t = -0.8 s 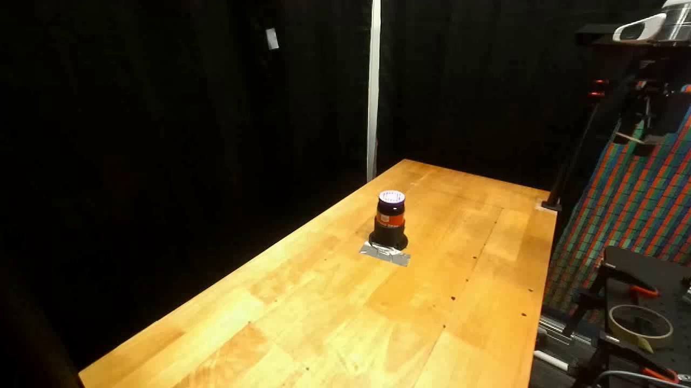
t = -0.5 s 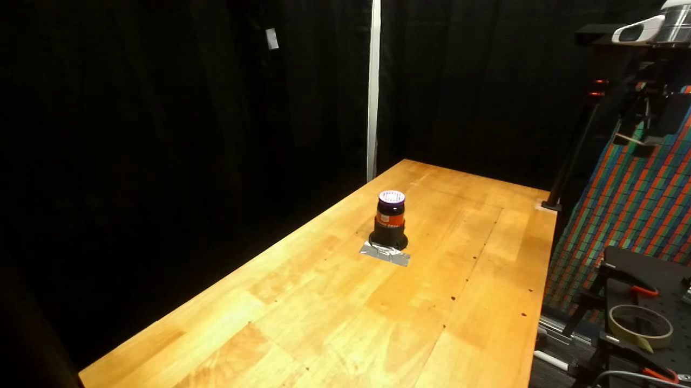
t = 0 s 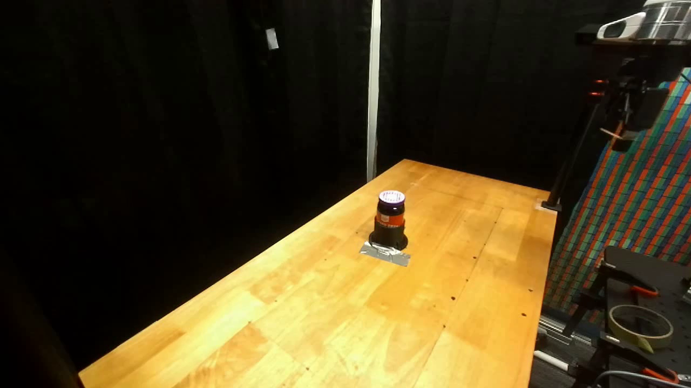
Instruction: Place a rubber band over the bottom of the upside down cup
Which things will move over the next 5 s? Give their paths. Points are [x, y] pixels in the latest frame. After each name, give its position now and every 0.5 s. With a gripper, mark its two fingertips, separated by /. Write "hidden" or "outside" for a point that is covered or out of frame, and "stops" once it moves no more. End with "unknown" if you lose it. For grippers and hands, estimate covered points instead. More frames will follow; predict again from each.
tan rubber band: [611, 134] [537, 135] [467, 159] [401, 183] [383, 187] [377, 195] [384, 208] [387, 210] [390, 209] [394, 210] [397, 211]
gripper: [603, 139]/[617, 150] [537, 140]/[539, 149] [467, 156]/[462, 164] [412, 177]/[403, 188] [387, 177]/[376, 187] [388, 188]/[377, 198] [394, 203]/[384, 214] [399, 206]/[389, 218] [406, 204]/[398, 217] [416, 209]/[409, 222] [419, 211]/[412, 225]

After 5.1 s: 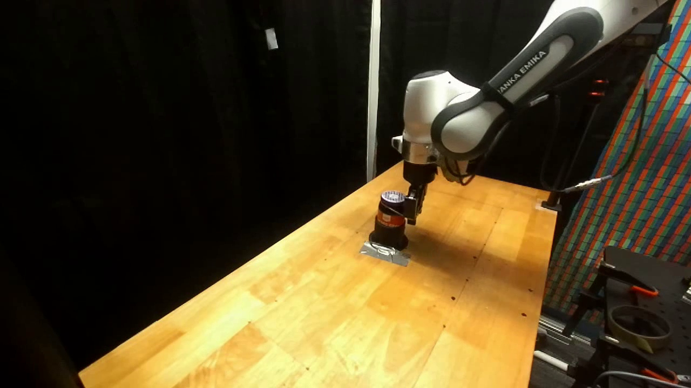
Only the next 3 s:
tan rubber band: [397, 211] [405, 210] [409, 204] [412, 201] [412, 207] [400, 208] [391, 208]
gripper: [418, 211]/[412, 224] [426, 215]/[425, 219] [431, 184]/[430, 187] [448, 206]/[448, 210] [442, 210]/[442, 214] [427, 191]/[427, 195] [443, 191]/[442, 201]

